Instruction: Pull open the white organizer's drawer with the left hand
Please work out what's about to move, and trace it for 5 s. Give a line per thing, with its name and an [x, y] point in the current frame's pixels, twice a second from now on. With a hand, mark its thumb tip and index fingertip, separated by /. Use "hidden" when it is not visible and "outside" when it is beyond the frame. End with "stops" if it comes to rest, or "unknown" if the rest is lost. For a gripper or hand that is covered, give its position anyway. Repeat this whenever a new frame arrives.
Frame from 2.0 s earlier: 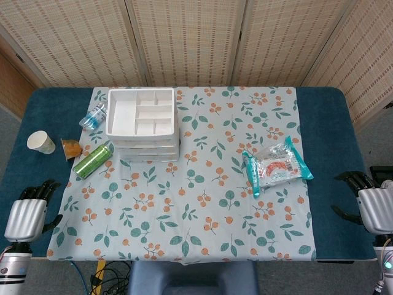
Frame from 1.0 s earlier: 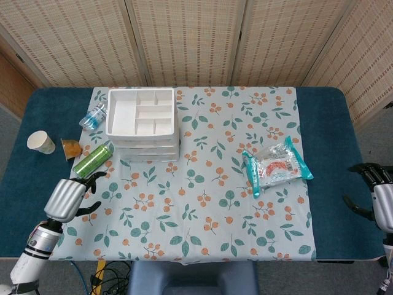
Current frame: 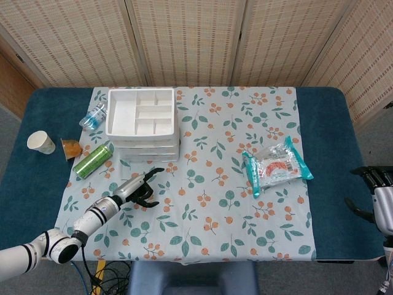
clear plastic drawer: [149, 142] [149, 142] [149, 142] [149, 142] [149, 142] [150, 143] [151, 144] [151, 146] [151, 149] stops
left robot hand: [158, 203]/[164, 169] [159, 188]/[159, 158] [158, 184]/[154, 155] [160, 182]/[155, 153] [165, 181]/[157, 153] [165, 181]/[159, 153] [165, 182]/[162, 155] [164, 184]/[163, 159] [163, 189]/[163, 164] [161, 194]/[163, 169] [158, 201]/[163, 175]
right robot hand: [345, 199]/[350, 171] [349, 200]/[354, 173] [351, 200]/[356, 173] [353, 201]/[359, 174] [355, 202]/[361, 175] [355, 202]/[361, 176] [354, 203]/[360, 177] [352, 204]/[358, 177] stops

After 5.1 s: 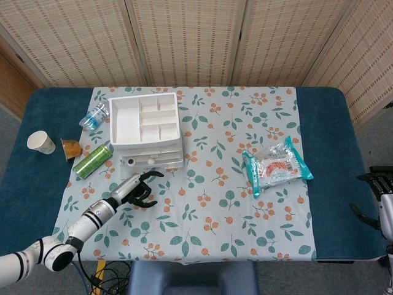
white organizer: [147, 128] [147, 128] [147, 129] [149, 131] [156, 135] stops
clear plastic drawer: [151, 151] [151, 151] [151, 152] [154, 158] [158, 170] [159, 177] [159, 182] [160, 184] [157, 182] stops
small white ball: [151, 161] [151, 161] [151, 162] [152, 169] [157, 181] [158, 188] [158, 193] stops
left robot hand: [157, 202]/[163, 176] [148, 191]/[155, 159] [145, 189]/[152, 160] [147, 195]/[155, 174] [148, 206]/[158, 186] [147, 212]/[158, 192] [143, 215]/[158, 189] [146, 198]/[154, 183] [151, 188]/[160, 177] [152, 188]/[164, 177] [152, 189]/[165, 180]

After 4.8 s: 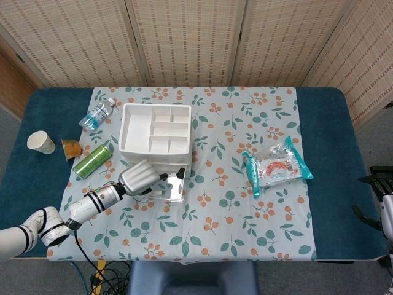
left robot hand: [151, 189]/[165, 179] [153, 190]/[167, 182] [154, 191]/[166, 185] [155, 193]/[165, 187] [158, 196]/[168, 191] [158, 196]/[168, 190] [158, 197]/[167, 191] [159, 199]/[168, 193] [160, 198]/[171, 192] [158, 193]/[170, 186] [154, 193]/[168, 184]
right robot hand: [352, 206]/[359, 179] [352, 206]/[358, 180] [353, 207]/[359, 181] [354, 208]/[360, 182] [355, 208]/[362, 182] [356, 208]/[363, 182] [357, 208]/[364, 182] [359, 208]/[367, 183] stops

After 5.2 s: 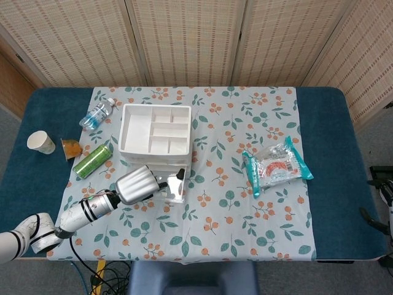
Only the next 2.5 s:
left robot hand: [152, 196]/[166, 185] [149, 208]/[159, 203] [154, 218]/[164, 213] [156, 218]/[171, 210] [141, 200]/[155, 187] [91, 180]/[97, 161]

